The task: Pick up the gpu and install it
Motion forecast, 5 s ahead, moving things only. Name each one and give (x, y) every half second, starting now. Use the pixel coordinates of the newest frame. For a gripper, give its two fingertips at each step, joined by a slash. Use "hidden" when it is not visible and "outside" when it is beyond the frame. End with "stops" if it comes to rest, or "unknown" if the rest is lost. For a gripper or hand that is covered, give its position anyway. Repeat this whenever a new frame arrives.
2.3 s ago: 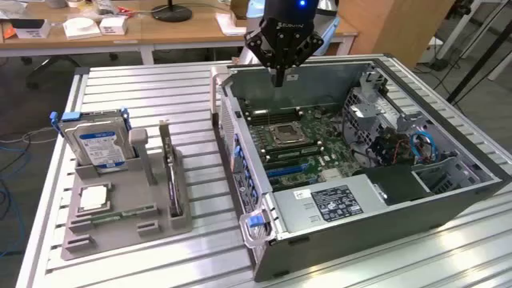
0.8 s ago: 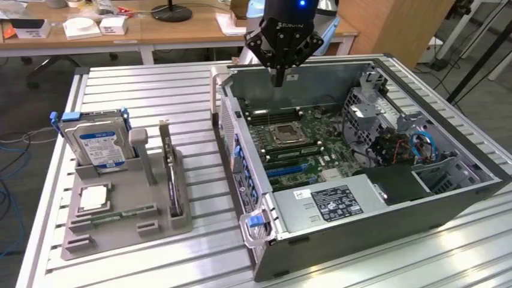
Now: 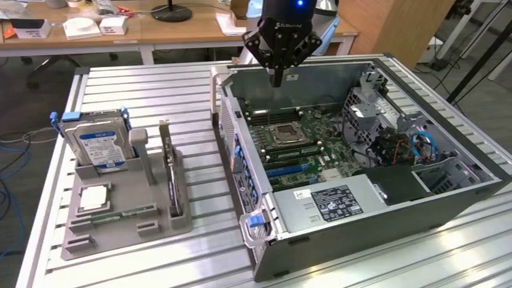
gripper: (275, 85)/(274, 85) (273, 85)/(273, 85) (269, 86)/(268, 86) (266, 87)/(265, 87) (262, 87)/(261, 87) (257, 88)/(256, 88) (253, 89)/(252, 89) (249, 89)/(249, 89) (245, 90)/(244, 90) stops

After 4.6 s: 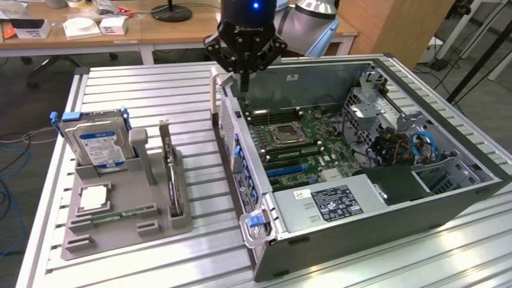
gripper: (243, 90)/(242, 90) (240, 90)/(240, 90) (238, 91)/(237, 91) (235, 91)/(234, 91) (232, 92)/(231, 92) (229, 92)/(228, 92) (225, 93)/(225, 93) (222, 93)/(222, 93) (219, 94)/(218, 94) (215, 94)/(215, 95) (212, 95)/(212, 95)

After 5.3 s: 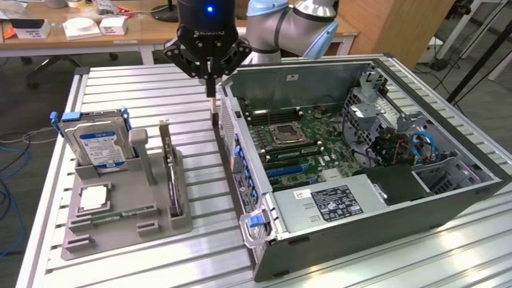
gripper: (210, 95)/(210, 95) (207, 96)/(207, 96) (204, 96)/(204, 96) (201, 97)/(201, 97) (198, 98)/(198, 98) (195, 98)/(195, 98) (192, 99)/(192, 99) (189, 99)/(189, 99) (186, 100)/(186, 100) (183, 100)/(183, 100) (181, 101)/(180, 101)

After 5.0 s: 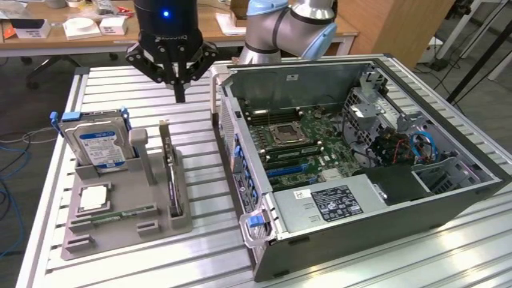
gripper: (181, 101)/(180, 101) (178, 101)/(177, 101) (175, 102)/(175, 102) (172, 102)/(172, 102) (169, 103)/(169, 103) (166, 103)/(166, 104) (163, 104)/(162, 104) (160, 105)/(159, 105) (157, 105)/(157, 105) stops

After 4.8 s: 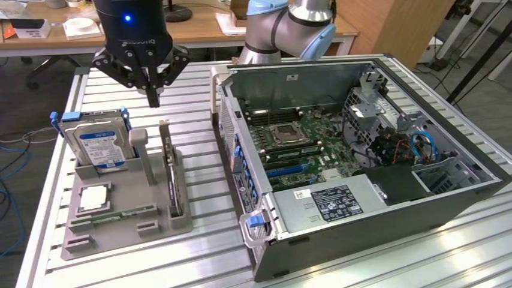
gripper: (155, 105)/(155, 105) (155, 105)/(155, 105) (155, 105)/(155, 105) (155, 105)/(155, 105) (155, 105)/(155, 105) (159, 105)/(151, 106) (164, 105)/(146, 106) stops

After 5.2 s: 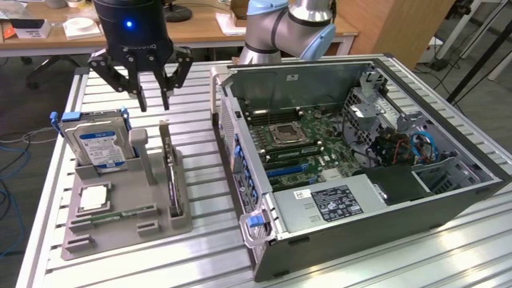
gripper: (166, 108)/(146, 110) (166, 110)/(146, 112) (167, 113)/(146, 115) (167, 115)/(146, 117) (167, 117)/(146, 119) (167, 118)/(146, 120) (168, 120)/(146, 122) (168, 122)/(146, 124) stops

